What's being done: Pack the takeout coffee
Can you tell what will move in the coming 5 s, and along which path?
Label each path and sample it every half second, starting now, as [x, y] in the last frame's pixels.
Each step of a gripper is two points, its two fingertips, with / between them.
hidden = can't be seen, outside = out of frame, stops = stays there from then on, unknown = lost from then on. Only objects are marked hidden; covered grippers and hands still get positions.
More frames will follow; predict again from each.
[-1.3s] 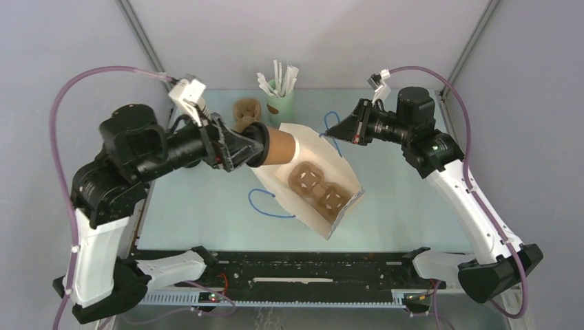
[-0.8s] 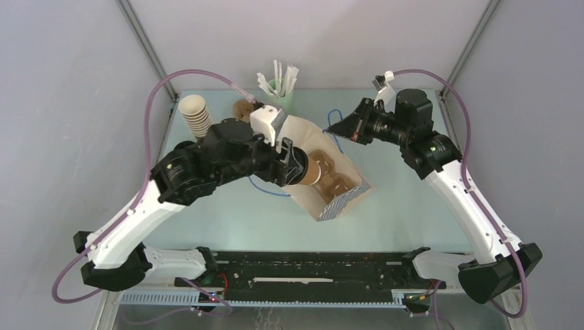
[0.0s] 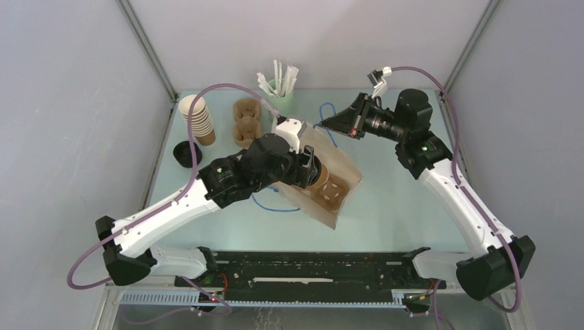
checkered paper bag with blue handles: [315, 175] [304, 171] [293, 166] [284, 163] [284, 166] [284, 166] [283, 165] [280, 166] [283, 165] stops
brown coffee cup with black lid: [314, 171] [310, 171] [305, 171] [302, 172] [301, 173] [302, 171] [303, 169] [305, 171] stops
brown pulp cup carrier: [324, 184] [317, 182] [310, 179] [305, 177] [305, 178] [305, 176] [303, 175] [301, 174] [300, 171] stops
robot's left gripper: [296, 162]/[316, 170] [296, 166]/[315, 175] [291, 169]/[311, 175] [284, 166]/[304, 167] [284, 168]/[303, 165] [285, 174]/[305, 169] [287, 165]/[307, 159] [288, 174]/[307, 167] [284, 177]/[303, 169] [287, 181]/[306, 174] [289, 180]/[308, 172]
robot's right gripper: [321, 123]/[321, 123] [310, 125]/[310, 125] [305, 126]/[305, 126] [301, 117]/[301, 117] [297, 118]/[297, 118] [297, 120]/[297, 120] [295, 119]/[295, 119] [295, 117]/[295, 117] [296, 120]/[296, 120] stops

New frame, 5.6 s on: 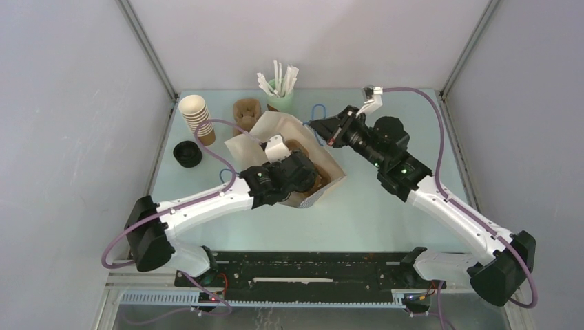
brown coffee cup with black lid: [306, 175] [302, 174] [300, 171] hidden hidden hidden hidden [297, 161] [297, 161] stops
brown pulp cup carrier: [306, 166] [308, 164] [300, 164] hidden hidden hidden hidden hidden hidden hidden [294, 160]
robot's left gripper: [291, 179]/[309, 171] [287, 176]/[305, 168] [287, 177]/[306, 170] [284, 176]/[302, 168] [280, 177]/[298, 169] [278, 178]/[296, 170] [276, 177]/[294, 169] [284, 164]/[302, 156] stops
robot's right gripper: [312, 121]/[312, 121] [316, 125]/[319, 125] [312, 147]/[329, 139] [300, 155]/[315, 144] [292, 148]/[305, 137] [280, 142]/[291, 133] [294, 142]/[300, 138] [309, 134]/[322, 127] [300, 132]/[312, 124] [296, 133]/[303, 128] [288, 123]/[294, 118]

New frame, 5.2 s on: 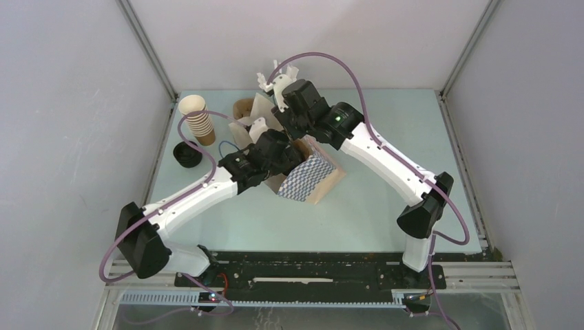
checkered paper bag with blue handles: [288, 152] [282, 154] [276, 156] [263, 153] [258, 158] [253, 163] [254, 159] [255, 156] [261, 155] [273, 156] [285, 156]
brown pulp cup carrier: [294, 160] [289, 165] [285, 169] [280, 166] [277, 166] [277, 161] [278, 157] [280, 156] [282, 154] hidden hidden
robot's left gripper: [281, 164]/[298, 155] [279, 166]/[296, 157] [274, 160]/[291, 151] [274, 157]/[292, 149] [269, 170]/[286, 162] [266, 166]/[283, 157] [270, 165]/[286, 156] [271, 162]/[288, 154] [269, 160]/[286, 152] [273, 159]/[291, 152] [281, 169]/[300, 164]
robot's right gripper: [288, 128]/[295, 122] [290, 120]/[290, 120] [286, 125]/[286, 125] [274, 122]/[274, 122] [270, 128]/[270, 128] [266, 126]/[266, 126] [265, 126]/[265, 126] [267, 124]/[267, 124] [273, 121]/[273, 121] [285, 118]/[285, 118] [307, 120]/[307, 120]

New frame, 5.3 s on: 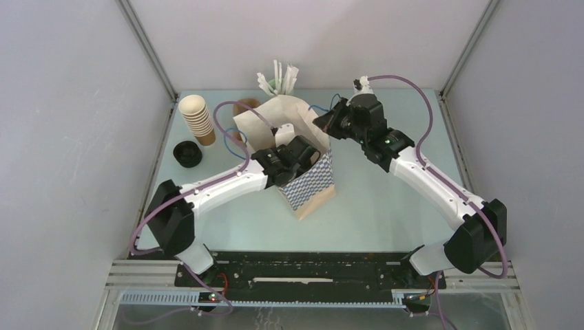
checkered paper bag with blue handles: [292, 157] [298, 158] [302, 158] [302, 158] [302, 158] [303, 158] [302, 159] [302, 160] [301, 160] [307, 168] [306, 166]
robot's left gripper: [286, 170]/[305, 166] [293, 173]/[312, 170] [297, 173]/[316, 171] [298, 173]/[316, 170] [298, 174]/[316, 172] [299, 172]/[317, 170] [297, 171]/[316, 170] [291, 169]/[315, 171] [290, 170]/[315, 173] [292, 152]/[318, 154] [281, 132]/[308, 133]
robot's right gripper: [317, 120]/[317, 120] [315, 125]/[315, 125] [319, 124]/[319, 124] [320, 124]/[320, 124] [319, 124]/[319, 124] [318, 125]/[318, 125] [321, 125]/[321, 125] [321, 125]/[321, 125] [321, 127]/[321, 127] [320, 134]/[320, 134] [321, 136]/[321, 136]

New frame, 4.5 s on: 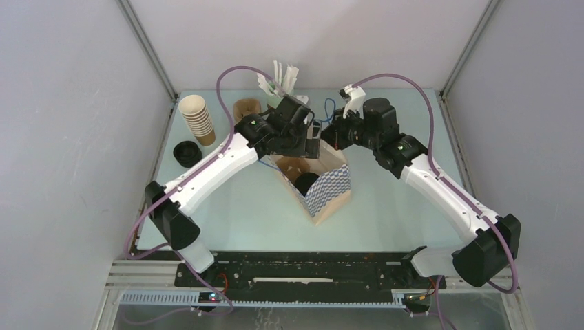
checkered paper bag with blue handles: [308, 169] [306, 166] [305, 167] [304, 173] [306, 179] [318, 172] stops
brown coffee cup with black lid: [308, 185] [312, 186] [318, 186] [320, 188] [320, 193] [328, 189] hidden hidden hidden hidden hidden
robot's left gripper: [292, 152]/[318, 154] [277, 130]/[305, 131] [240, 160]/[265, 156] [244, 167]/[265, 165] [240, 175]/[263, 174] [226, 147]/[255, 147] [220, 90]/[247, 81] [251, 70]/[266, 64] [255, 77]/[266, 73] [252, 84]/[263, 78] [257, 92]/[263, 88]
robot's right gripper: [320, 135]/[320, 135] [321, 136]/[321, 136] [319, 135]/[319, 135] [316, 144]/[316, 144] [316, 148]/[316, 148] [321, 144]/[329, 139] [337, 138]/[359, 128] [377, 137]/[405, 130] [376, 147]/[403, 140] [375, 153]/[402, 145] [381, 154]/[408, 145]

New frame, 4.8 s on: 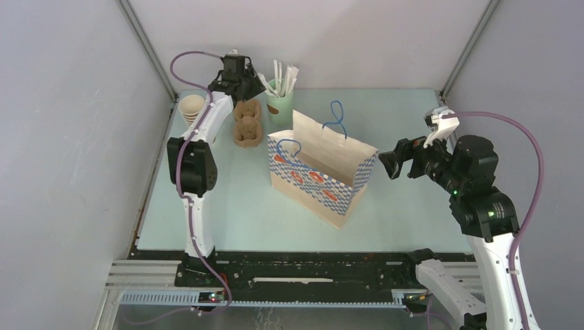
white paper-wrapped straw: [271, 91] [271, 91] [271, 91] [272, 91] [272, 89] [271, 86] [265, 74] [257, 55] [295, 99] [326, 133] hidden
robot's left gripper: [255, 94]/[264, 88] [261, 87]/[263, 86] [263, 83]/[263, 83] [263, 71]/[263, 71] [261, 70]/[261, 70] [260, 66]/[260, 66] [257, 54]/[257, 54] [244, 38]/[244, 38] [243, 70]/[243, 70] [299, 116]/[299, 116] [299, 126]/[319, 119]
robot's right gripper: [381, 154]/[409, 145] [380, 154]/[407, 146] [381, 155]/[408, 146] [381, 155]/[409, 145] [381, 156]/[409, 146] [381, 156]/[409, 146] [381, 156]/[409, 146] [379, 155]/[406, 145] [371, 150]/[397, 141] [389, 160]/[418, 150] [394, 165]/[422, 156]

